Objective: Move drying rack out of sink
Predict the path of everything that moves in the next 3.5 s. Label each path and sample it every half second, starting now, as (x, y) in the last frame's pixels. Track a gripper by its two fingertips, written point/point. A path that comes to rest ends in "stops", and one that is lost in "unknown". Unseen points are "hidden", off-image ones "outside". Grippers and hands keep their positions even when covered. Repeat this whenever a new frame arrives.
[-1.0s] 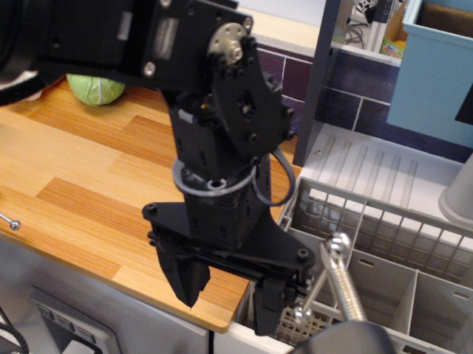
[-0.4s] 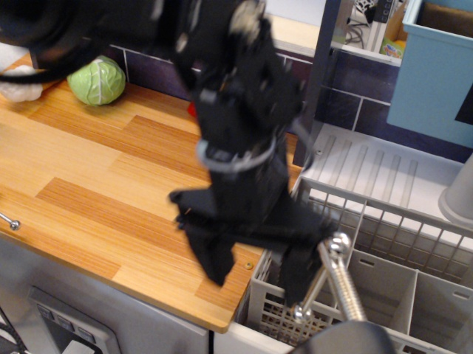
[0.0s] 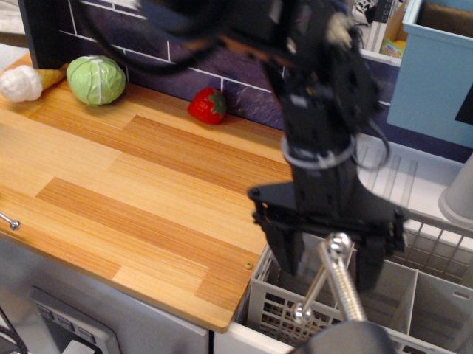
gray plastic drying rack: (404, 310) (404, 310) (404, 310) (405, 296) (421, 252) (309, 198) (192, 168) (140, 140)
black robot gripper: (291, 274)/(365, 291) (308, 297)/(369, 313) (335, 306)/(350, 310) (327, 285)/(342, 288) (322, 240)/(343, 246) (207, 172)/(227, 176) (92, 127)/(115, 131) (49, 80)/(71, 86)

